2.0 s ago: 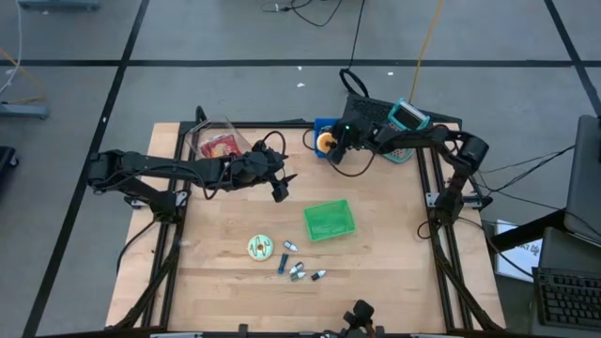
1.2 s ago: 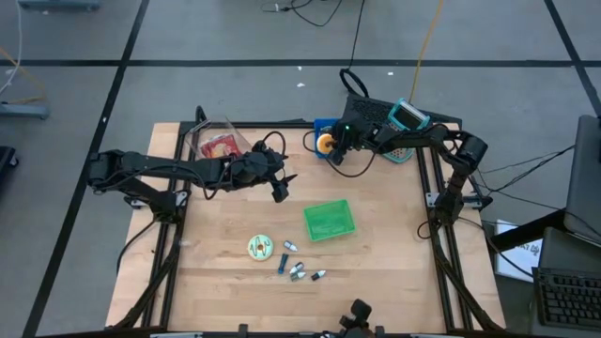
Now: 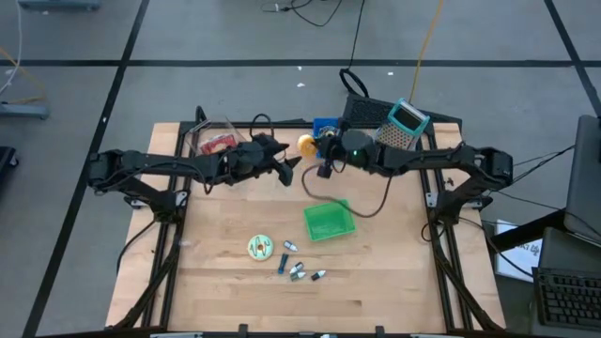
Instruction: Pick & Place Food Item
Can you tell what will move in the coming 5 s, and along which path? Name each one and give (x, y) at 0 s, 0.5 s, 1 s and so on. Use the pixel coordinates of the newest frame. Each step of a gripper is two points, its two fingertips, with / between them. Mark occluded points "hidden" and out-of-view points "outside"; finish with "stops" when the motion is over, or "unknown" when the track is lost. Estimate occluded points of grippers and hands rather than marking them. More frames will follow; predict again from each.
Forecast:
blue frosted donut: (307, 146) (302, 150) (298, 155) (296, 161) (298, 171) (304, 183) (303, 183) (306, 184) (308, 184) (308, 188) (307, 162)
robot's left gripper: (289, 145)/(301, 157) (290, 143)/(302, 154) (294, 146)/(299, 153) (293, 151)/(293, 153) (299, 179)/(299, 179) (304, 186)/(303, 186) (305, 186)/(304, 187) (305, 183)/(304, 185) (307, 179)/(307, 184) (297, 164)/(299, 175) (274, 145)/(290, 167)
robot's right gripper: (312, 139)/(312, 139) (307, 144)/(307, 143) (303, 152)/(303, 151) (314, 162)/(318, 155) (316, 170)/(317, 164) (317, 178)/(312, 175) (312, 183)/(308, 180) (313, 186)/(312, 185) (315, 183)/(315, 183) (315, 184)/(314, 184) (314, 159)/(314, 159)

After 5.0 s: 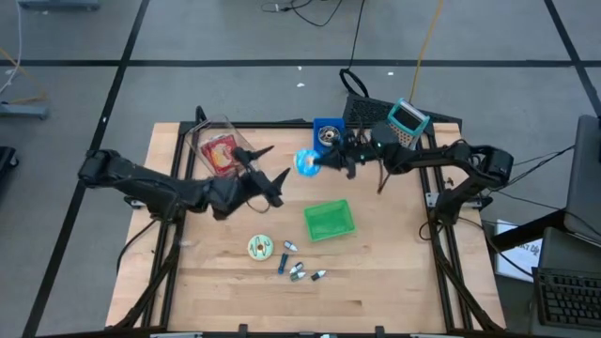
blue frosted donut: (307, 162) (332, 128) stops
robot's left gripper: (274, 145)/(290, 167) (277, 145)/(286, 167) (277, 143)/(286, 165) (277, 144)/(286, 165) (276, 144)/(286, 166) (276, 144)/(286, 166) (275, 149)/(284, 170) (263, 211)/(266, 230) (252, 225)/(258, 244) (254, 229)/(259, 248) (255, 229)/(256, 234)
robot's right gripper: (314, 159)/(314, 159) (337, 127)/(337, 127) (333, 131)/(333, 131) (331, 129)/(333, 128) (330, 129)/(336, 126) (330, 127)/(337, 123) (320, 137)/(325, 128) (320, 178)/(322, 167) (322, 189)/(322, 178) stops

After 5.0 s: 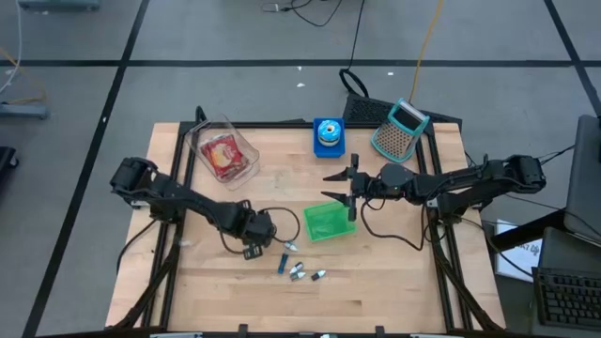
mint green frosted donut: hidden (282, 206) (300, 167) (305, 166) (309, 164) (309, 164) (309, 165) (310, 164) (329, 133) (330, 139) (330, 141)
robot's left gripper: (255, 229)/(256, 234) (283, 200)/(283, 201) (301, 158)/(302, 161) (308, 157)/(309, 159) (308, 155)/(309, 158) (308, 156)/(309, 159) (300, 156)/(307, 173) (299, 173)/(298, 196) (283, 170)/(286, 189) stops
robot's right gripper: (322, 191)/(323, 180) (322, 196)/(322, 185) (314, 180)/(316, 171) (312, 173)/(317, 161) (308, 173)/(312, 161) (310, 168)/(311, 164) (311, 169)/(312, 168) (312, 167)/(313, 166) (330, 139)/(330, 138) (332, 143)/(333, 142) (336, 147)/(336, 146)

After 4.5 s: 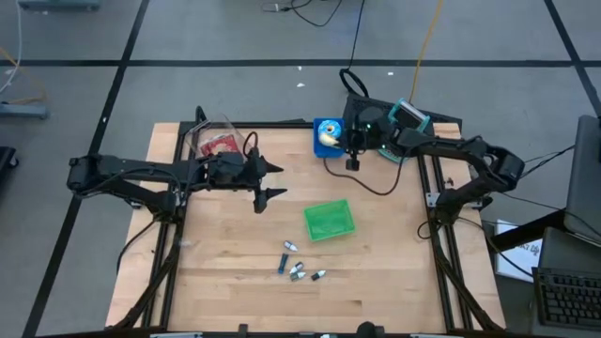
robot's left gripper: (284, 170)/(287, 189) (284, 170)/(287, 190) (284, 170)/(287, 189) (284, 170)/(287, 189) (284, 170)/(287, 189) (281, 180)/(284, 198) (274, 235)/(275, 253) (273, 244)/(280, 262) (274, 251)/(283, 267) (271, 252)/(279, 266) (273, 255)/(277, 261)
robot's right gripper: (332, 143)/(333, 142) (336, 147)/(336, 146) (333, 145)/(333, 144) (333, 150)/(333, 147) (331, 144)/(334, 134) (336, 160)/(337, 151) (337, 193)/(337, 181) (340, 201)/(341, 189) (340, 196)/(343, 184) stops

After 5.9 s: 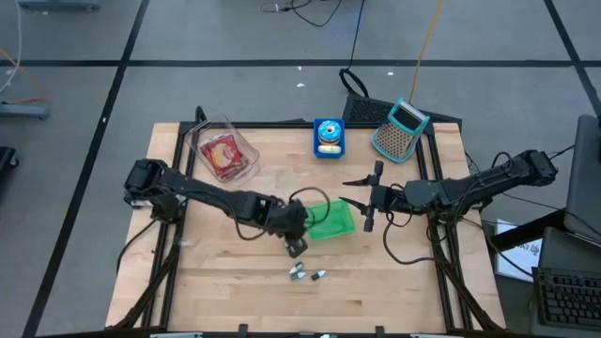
robot's left gripper: (300, 231)/(302, 235) (324, 208)/(326, 213) (325, 216)/(327, 220) (324, 213)/(327, 221) (317, 217)/(317, 229) (297, 235)/(296, 246) (288, 235)/(287, 246) (291, 239)/(289, 249) (291, 240)/(290, 250) (291, 242)/(290, 253) (296, 241)/(294, 251)

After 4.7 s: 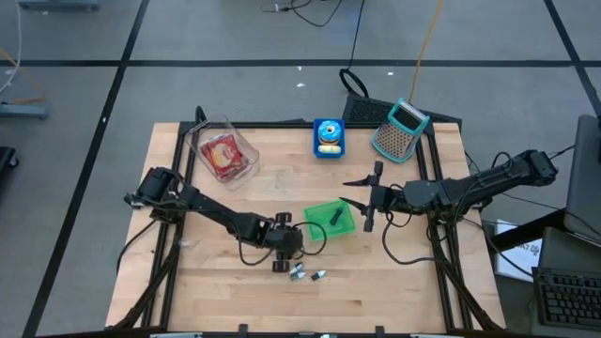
small white-tipped bottle: hidden hidden hidden (306, 238) (310, 232) (316, 224) (320, 219) (323, 222) (329, 228) stops
robot's left gripper: (297, 240)/(296, 251) (296, 242)/(295, 252) (296, 246)/(296, 250) (299, 242)/(299, 247) (317, 226)/(318, 230) (320, 214)/(320, 219) (321, 219)/(322, 224) (323, 219)/(324, 224) (322, 218)/(324, 230) (296, 252)/(295, 265) (294, 258)/(293, 268)

